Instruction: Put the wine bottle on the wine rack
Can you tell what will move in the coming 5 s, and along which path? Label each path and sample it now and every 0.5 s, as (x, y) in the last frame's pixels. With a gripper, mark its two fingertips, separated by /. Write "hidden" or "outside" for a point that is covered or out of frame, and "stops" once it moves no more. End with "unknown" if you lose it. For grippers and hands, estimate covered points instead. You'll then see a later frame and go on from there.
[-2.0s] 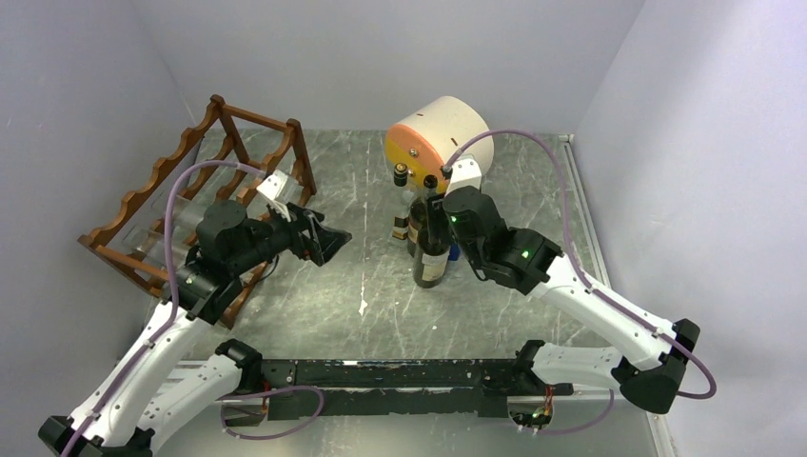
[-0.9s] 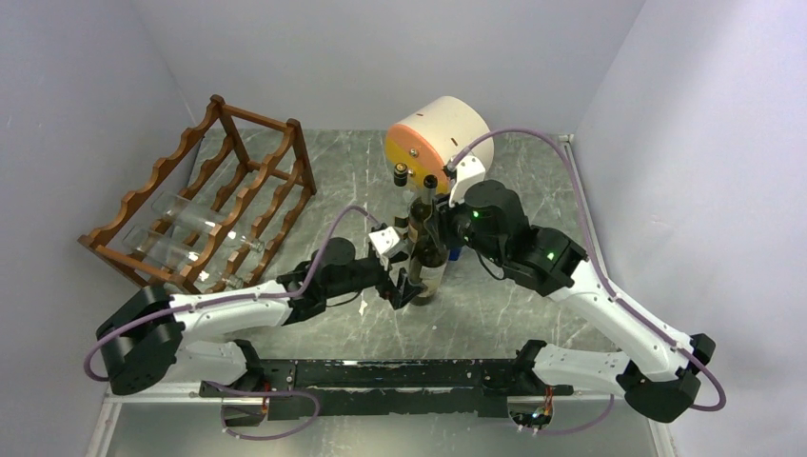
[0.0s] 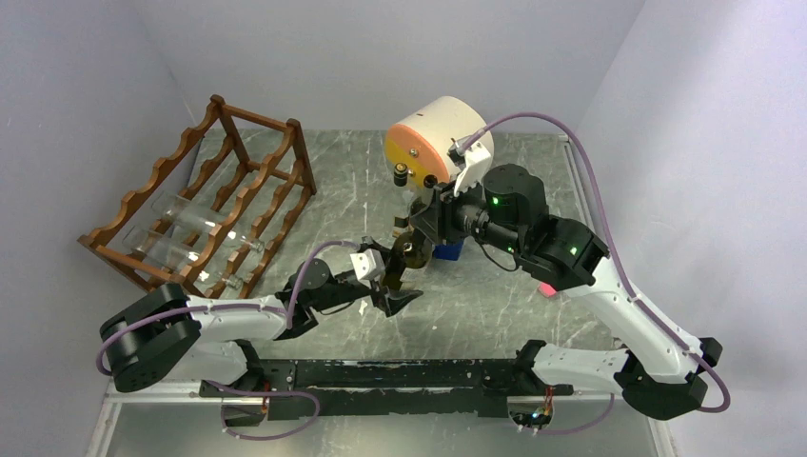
dark wine bottle with white label: (406, 259) (408, 259) (414, 250) (407, 235) (408, 228) (409, 226) (410, 226) (408, 225) (408, 226) (416, 216) (388, 225)
robot's left gripper: (410, 257)/(422, 291) (409, 256)/(419, 287) (411, 229)/(417, 263) (414, 210)/(413, 239) (419, 200)/(414, 226) (420, 201)/(414, 226) (419, 199)/(415, 225) (419, 198)/(413, 223) (417, 201)/(410, 227) (410, 190)/(409, 227) (334, 150)/(368, 194)
robot's right gripper: (414, 217)/(425, 211) (413, 225)/(433, 214) (442, 231)/(469, 216) (445, 267)/(472, 250) (448, 280)/(461, 270) (449, 280)/(459, 273) (450, 274)/(459, 267) (445, 275)/(456, 267) (441, 276)/(450, 269) (453, 264)/(463, 257) (427, 278)/(436, 271)

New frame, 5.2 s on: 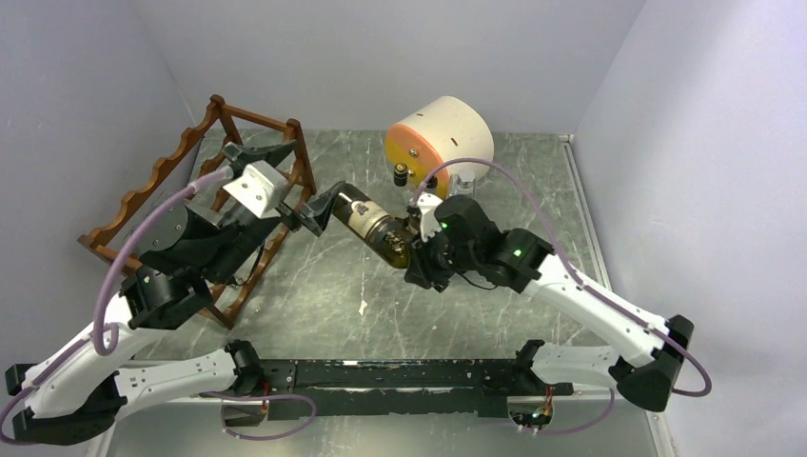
dark wine bottle with white label: (376, 228) (338, 241) (314, 230) (289, 216) (261, 200) (245, 190) (248, 191) (251, 192) stops
robot's left gripper: (300, 142)/(345, 178) (271, 172)/(318, 192) (216, 179)/(266, 196) (212, 182)/(262, 200) (204, 174)/(255, 194) (198, 151)/(254, 174) (225, 143)/(281, 164) (246, 134)/(302, 147) (237, 122)/(282, 122) (220, 165)/(252, 149) (225, 172)/(253, 159)
robot's right gripper: (407, 276)/(416, 269) (368, 281)/(376, 273) (339, 261)/(348, 254) (326, 256)/(334, 248) (299, 235)/(305, 227) (290, 224)/(296, 215) (281, 221)/(287, 213) (282, 223)/(288, 216) stops

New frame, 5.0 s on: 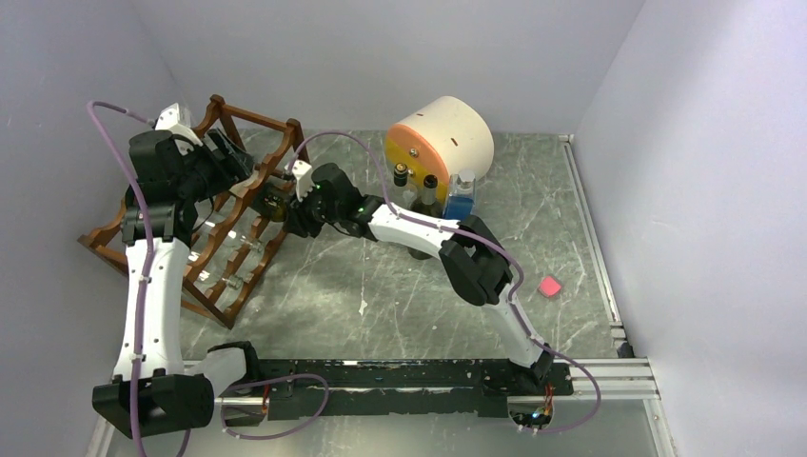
dark wine bottle with white label: (255, 193) (251, 186) (244, 186) (239, 190) (237, 193) (237, 193) (237, 193) (237, 193) (237, 193) (237, 193) (245, 192)
robot's left gripper: (225, 172)/(253, 159) (217, 168)/(246, 155) (205, 159)/(236, 146) (207, 160)/(239, 147) (208, 160)/(242, 149) (211, 154)/(247, 146) (229, 158)/(269, 160) (266, 142)/(299, 144) (280, 125)/(300, 129) (293, 138)/(297, 140) (306, 141)/(310, 144)
robot's right gripper: (285, 226)/(292, 219) (275, 214)/(282, 207) (274, 219)/(280, 212) (268, 211)/(277, 201) (265, 209)/(271, 202) (268, 205)/(283, 190) (298, 195)/(317, 181) (348, 170)/(372, 161) (368, 170)/(393, 162) (374, 170)/(397, 162) (379, 173)/(403, 166)

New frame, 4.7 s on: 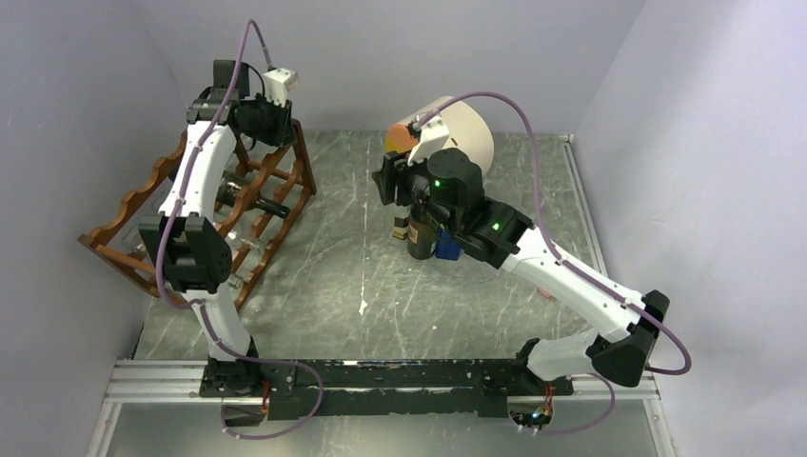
olive wine bottle with brown label: (422, 225) (422, 225) (422, 225) (422, 225) (422, 225) (407, 235) (376, 248) (367, 254) (353, 261) (349, 259) (345, 262)
wooden wine rack: (208, 208) (221, 209) stops
robot's left gripper: (294, 139)/(298, 141) (312, 145)/(316, 148) (312, 143)/(326, 157) (297, 104)/(319, 124) (303, 153)/(321, 170) (313, 182)/(329, 197) (314, 191)/(330, 204) (309, 194)/(327, 205) (298, 187)/(319, 200) (291, 189)/(314, 203) (289, 190)/(312, 205)
robot's right gripper: (375, 172)/(399, 165) (386, 172)/(410, 166) (414, 168)/(436, 166) (419, 170)/(438, 169) (423, 183)/(435, 181) (415, 200)/(427, 197) (409, 245)/(418, 240) (406, 289)/(414, 283) (396, 308)/(404, 301) (393, 310)/(401, 303) (387, 312)/(399, 300)

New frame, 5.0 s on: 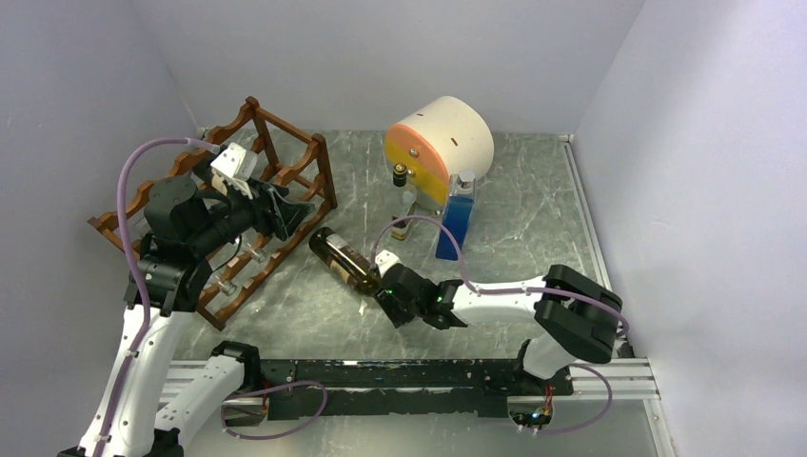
olive wine bottle with brown label: (345, 263) (342, 260) (347, 259) (348, 245) (342, 228) (326, 208) (308, 187) (283, 168) (272, 164) (268, 162) (266, 160)
robot's left gripper: (289, 190)/(312, 205) (286, 193)/(310, 207) (281, 193)/(306, 207) (273, 192)/(300, 207) (257, 188)/(287, 204) (255, 190)/(285, 207) (247, 186)/(279, 203) (235, 191)/(268, 206) stops
robot's right gripper: (387, 312)/(400, 300) (380, 304)/(387, 297) (384, 299)/(392, 292) (389, 292)/(396, 285) (375, 272)/(383, 265) (362, 250)/(371, 244) (340, 230)/(348, 224) (317, 208)/(324, 201) (309, 203)/(316, 196) (308, 200)/(315, 193) (301, 194)/(315, 180)

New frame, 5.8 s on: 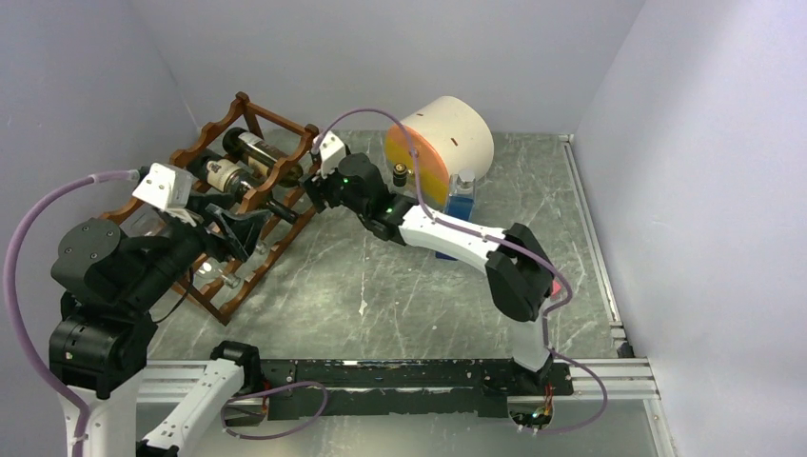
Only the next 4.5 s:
clear bottle with black and gold cap: (403, 207) (403, 207) (403, 207) (403, 207) (403, 207) (403, 207) (403, 207) (398, 207) (385, 216) (375, 232)
robot's left gripper: (234, 195)/(268, 209) (235, 198)/(269, 211) (234, 198)/(269, 212) (234, 198)/(269, 211) (233, 199)/(267, 213) (238, 211)/(271, 225) (251, 220)/(282, 234) (257, 217)/(286, 231) (260, 215)/(289, 228) (257, 210)/(286, 222)
robot's right gripper: (307, 188)/(330, 170) (330, 197)/(335, 193) (333, 207)/(335, 205) (318, 195)/(320, 194) (321, 202)/(331, 196) (349, 174)/(368, 166) (390, 171)/(419, 165) (389, 178)/(398, 175) (376, 189)/(386, 185) (383, 216)/(392, 213)

